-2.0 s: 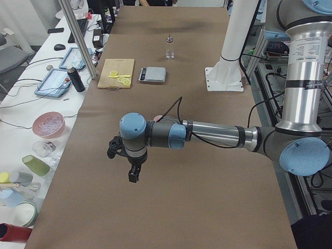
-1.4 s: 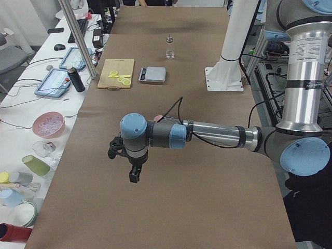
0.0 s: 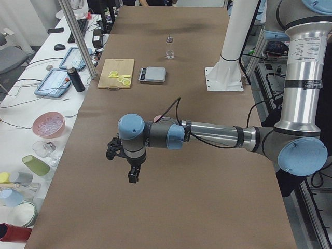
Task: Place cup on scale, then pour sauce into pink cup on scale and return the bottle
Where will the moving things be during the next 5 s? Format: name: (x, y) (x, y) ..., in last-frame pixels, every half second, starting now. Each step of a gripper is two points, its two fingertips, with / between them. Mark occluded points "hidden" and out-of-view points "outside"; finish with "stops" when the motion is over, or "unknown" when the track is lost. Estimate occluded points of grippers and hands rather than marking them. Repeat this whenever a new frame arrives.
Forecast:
pink plastic cup: (160, 123) (160, 123) (160, 123) (160, 123) (160, 123) (160, 123) (160, 123) (160, 123) (159, 106) (159, 87) (158, 69)
robot's left gripper: (136, 180)/(142, 162) (135, 179)/(141, 160) (134, 176)/(140, 158) (134, 144)/(138, 129) (145, 121)/(146, 108) (151, 129)/(151, 116) (157, 130)/(157, 118) (160, 130)/(160, 121) (161, 125)/(161, 124) (155, 97)/(155, 97) (160, 71)/(160, 70)

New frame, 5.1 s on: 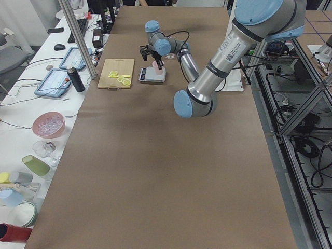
robot's left gripper: (160, 70)/(160, 69) (159, 67)/(159, 66) (156, 66)/(156, 66) (156, 69)/(156, 69) (156, 72)/(154, 67) (156, 73)/(151, 64) (155, 80)/(151, 70) (154, 84)/(150, 74) (154, 86)/(150, 76) stops
robot's right gripper: (168, 5)/(167, 1) (164, 1)/outside outside outside outside outside (166, 3)/(163, 0) (170, 9)/(167, 6) (171, 14)/(169, 11) (176, 22)/(174, 18) (181, 30)/(178, 25)

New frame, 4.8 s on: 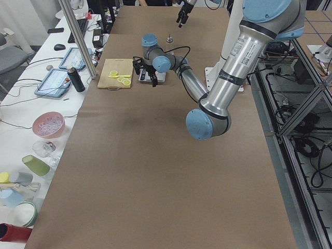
robot's left gripper: (154, 87)/(150, 76) (154, 88)/(150, 78) (153, 89)/(150, 79) (153, 90)/(149, 80) (152, 91)/(149, 81) (152, 92)/(148, 82) stops
robot's right gripper: (179, 27)/(177, 23) (181, 33)/(178, 28) (180, 42)/(177, 36) (178, 46)/(176, 40) (177, 47)/(174, 41) (176, 48)/(172, 41) (173, 49)/(170, 42) (171, 49)/(168, 43) stops

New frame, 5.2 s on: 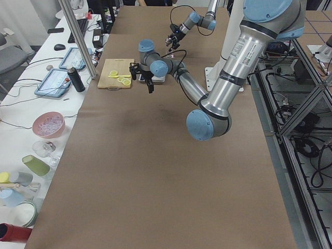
clear glass sauce bottle: (170, 48) (164, 43) (159, 40) (156, 41) (152, 42) (150, 43) (148, 44) (146, 45) (146, 44) (147, 43) (150, 41)
robot's left gripper: (150, 93)/(147, 83) (150, 93)/(147, 83) (142, 95)/(140, 85) (133, 115)/(135, 103) (128, 127)/(132, 115) (127, 131)/(131, 120) (127, 134)/(131, 122) (126, 137)/(129, 125) stops
robot's right gripper: (169, 51)/(166, 46) (165, 45)/(162, 40) (159, 42)/(156, 36) (157, 44)/(153, 36) (153, 47)/(149, 39) (149, 47)/(145, 40) (147, 50)/(144, 44) (147, 47)/(143, 42) (147, 47)/(143, 42) (147, 47)/(143, 42) (148, 49)/(145, 43)

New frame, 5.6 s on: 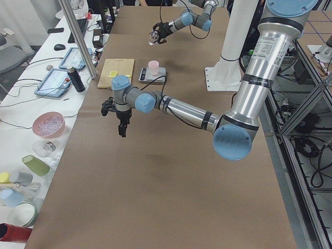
clear glass sauce bottle: (154, 37) (154, 38) (154, 39) (155, 39) (154, 42) (154, 44) (154, 44) (155, 45) stops
robot's right gripper: (153, 42)/(150, 34) (157, 39)/(155, 32) (156, 40)/(155, 34) (153, 42)/(153, 37) (153, 45)/(152, 41) (153, 46)/(152, 42) (154, 47)/(153, 42) (154, 48)/(153, 43) (154, 48)/(153, 43) (155, 48)/(153, 42) (156, 46)/(155, 40)

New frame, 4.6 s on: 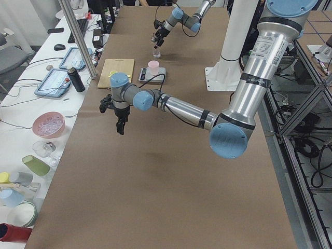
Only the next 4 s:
robot's left gripper: (122, 134)/(126, 122) (122, 134)/(126, 122) (122, 135)/(126, 123) (122, 135)/(126, 123) (122, 134)/(126, 122) (120, 132)/(124, 120) (115, 138)/(119, 124) (116, 159)/(120, 142) (125, 173)/(129, 155)
robot's right gripper: (155, 48)/(153, 41) (157, 45)/(156, 39) (162, 40)/(160, 34) (163, 24)/(161, 19) (157, 9)/(156, 5) (154, 2)/outside (159, 5)/(160, 0) (159, 6)/(161, 1) (163, 8)/(165, 3)

